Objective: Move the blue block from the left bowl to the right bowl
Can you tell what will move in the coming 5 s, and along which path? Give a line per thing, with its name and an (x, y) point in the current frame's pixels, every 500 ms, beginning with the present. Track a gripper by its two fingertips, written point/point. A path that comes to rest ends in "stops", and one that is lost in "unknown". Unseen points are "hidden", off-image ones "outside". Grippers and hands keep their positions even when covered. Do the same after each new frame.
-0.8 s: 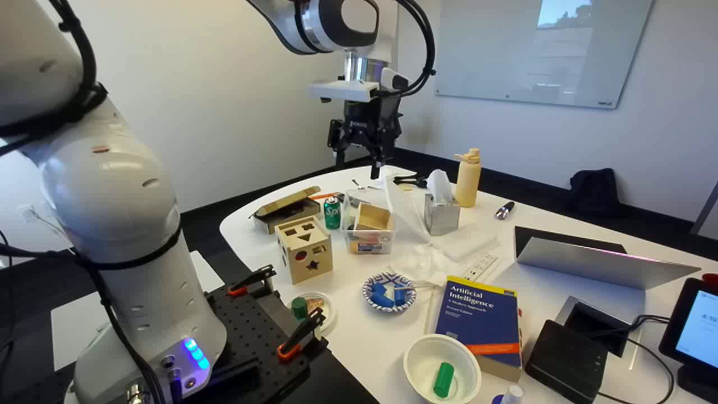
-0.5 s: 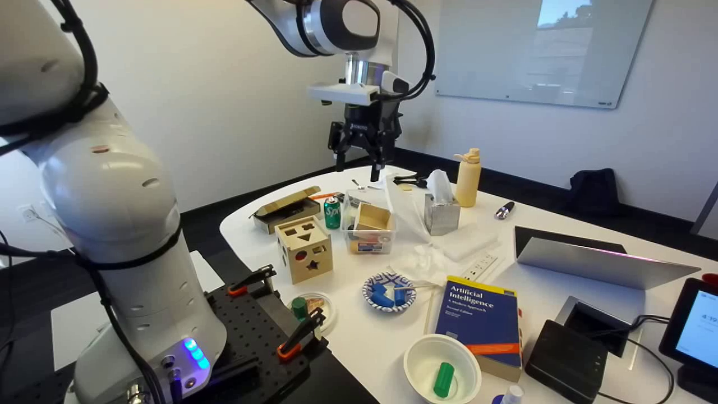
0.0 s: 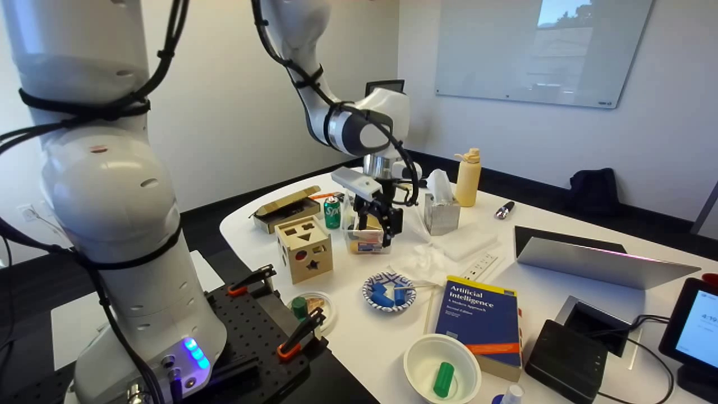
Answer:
blue rounded block: (381, 299) (381, 299) (381, 299) (380, 298) (378, 295) (373, 293) (368, 292) stops
gripper: (386, 245)/(364, 230) (387, 283)/(370, 265) (385, 302)/(371, 283) (385, 308)/(371, 288) (387, 304)/(374, 285) (380, 301)/(374, 292) (375, 296)/(374, 295) (373, 311)/(368, 300) (372, 310)/(369, 303) (368, 293)/(364, 286) (389, 296)/(387, 289)

